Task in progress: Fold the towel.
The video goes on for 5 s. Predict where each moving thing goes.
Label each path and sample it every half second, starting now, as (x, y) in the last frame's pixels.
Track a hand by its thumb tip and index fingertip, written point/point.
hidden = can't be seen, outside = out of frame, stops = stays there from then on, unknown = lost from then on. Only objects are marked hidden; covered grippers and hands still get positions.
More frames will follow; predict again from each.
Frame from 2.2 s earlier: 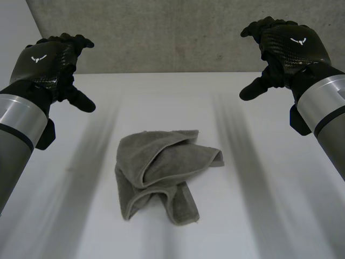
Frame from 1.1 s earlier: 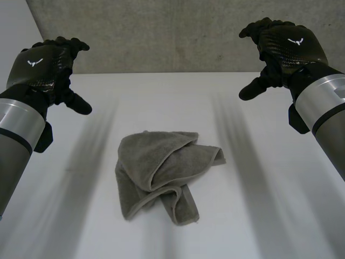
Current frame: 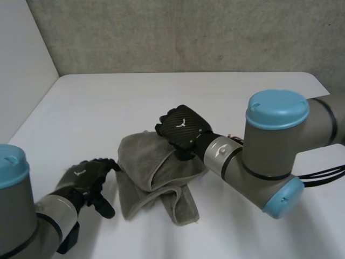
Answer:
gray towel: (161, 170) (169, 156) (184, 129) (185, 155) (184, 164) (186, 166) (181, 170) (176, 168) (172, 162) (168, 155) (174, 167)
left robot hand: (111, 215)/(119, 169) (118, 183)/(124, 158) (99, 128)/(105, 120) (99, 130)/(105, 123) (138, 161)/(145, 140) (183, 193)/(192, 156) (147, 194)/(162, 158) (130, 175)/(146, 145) (125, 143)/(139, 123) (121, 111)/(133, 101) (131, 138)/(141, 129)
right robot hand: (181, 156)/(158, 132) (186, 123)/(171, 104) (225, 90)/(214, 77) (237, 106)/(228, 98) (224, 112)/(213, 90) (210, 112)/(196, 72) (218, 158)/(208, 113) (223, 163)/(215, 125) (226, 143)/(219, 119) (229, 122)/(223, 112) (222, 145)/(210, 107)

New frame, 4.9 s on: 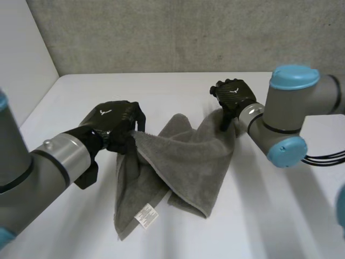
gray towel: (174, 168) (175, 163) (174, 162) (178, 150) (183, 138) (183, 124) (179, 120) (180, 140) (182, 142) (182, 142) (184, 140)
left robot hand: (131, 141)/(141, 132) (129, 125)/(138, 117) (126, 123)/(134, 115) (125, 116)/(132, 109) (124, 109)/(131, 103) (119, 113)/(126, 107) (113, 142)/(122, 132) (111, 173)/(123, 159) (89, 179)/(106, 157) (92, 183)/(108, 161) (95, 164)/(106, 153)
right robot hand: (223, 128)/(212, 93) (217, 213)/(203, 164) (194, 205)/(187, 172) (214, 159)/(208, 135) (234, 112)/(228, 98) (247, 94)/(240, 85) (252, 124)/(243, 115) (265, 151)/(255, 141) (275, 148)/(267, 138) (275, 150)/(267, 140) (278, 143)/(270, 133)

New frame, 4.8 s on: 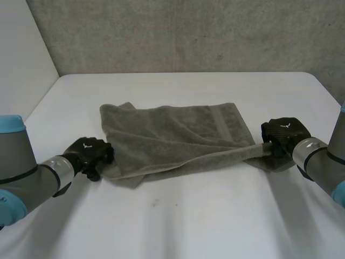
gray towel: (182, 142) (188, 137) (188, 147) (190, 147) (191, 142) (187, 152) (179, 106) (172, 41) (176, 77) (180, 114) (184, 135)
left robot hand: (96, 178)/(110, 161) (94, 143)/(101, 140) (99, 171)/(110, 159) (96, 171)/(108, 158) (89, 153)/(97, 145) (83, 130)/(91, 122) (66, 80)/(71, 70) (49, 43)/(53, 31) (62, 86)/(68, 74) (75, 129)/(82, 118) (79, 149)/(88, 138)
right robot hand: (274, 152)/(266, 142) (284, 129)/(275, 120) (285, 136)/(276, 126) (287, 135)/(277, 125) (289, 129)/(280, 119) (282, 120)/(272, 113) (286, 80)/(277, 70) (296, 45)/(289, 29) (289, 92)/(280, 71) (283, 140)/(271, 113) (286, 156)/(274, 132)

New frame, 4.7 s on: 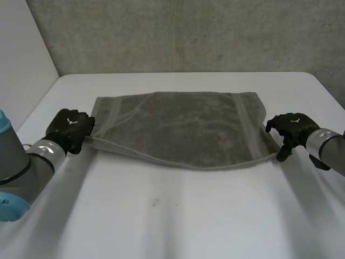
gray towel: (182, 129) (185, 139) (188, 149) (188, 153) (183, 140) (183, 142) (182, 144) (184, 144) (237, 151) (195, 151) (197, 153)
left robot hand: (80, 146)/(88, 135) (79, 151)/(88, 141) (79, 155)/(87, 146) (81, 152)/(90, 143) (94, 124)/(102, 110) (90, 135)/(102, 106) (86, 147)/(103, 102) (86, 151)/(103, 103) (83, 149)/(101, 100) (91, 140)/(108, 88) (135, 167)/(151, 121)
right robot hand: (280, 159)/(268, 130) (290, 154)/(278, 133) (300, 150)/(288, 136) (301, 140)/(290, 131) (276, 119)/(268, 107) (282, 139)/(273, 124) (288, 160)/(277, 142) (295, 152)/(287, 141) outside (151, 168)/(143, 157) (227, 169)/(218, 157)

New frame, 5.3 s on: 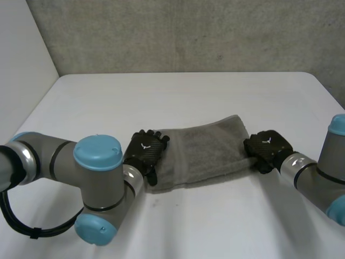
gray towel: (198, 154) (177, 156) (175, 160) (173, 161) (172, 160) (172, 160) hidden hidden hidden hidden hidden
left robot hand: (154, 183)/(168, 139) (93, 145)/(101, 92) (142, 137)/(156, 83) (148, 182)/(157, 140) (117, 110)/(119, 46) (82, 94)/(84, 18) (86, 90)/(89, 14) (89, 85)/(94, 10) (91, 84)/(97, 9) (92, 86)/(98, 13) (93, 87)/(99, 15)
right robot hand: (258, 167)/(249, 155) (149, 167)/(137, 155) (191, 172)/(166, 129) (193, 174)/(177, 139) (237, 84)/(231, 29) (272, 93)/(270, 37) (272, 92)/(269, 36) (271, 92)/(269, 36) (271, 91)/(269, 34) (271, 88)/(269, 31) (271, 87)/(269, 29)

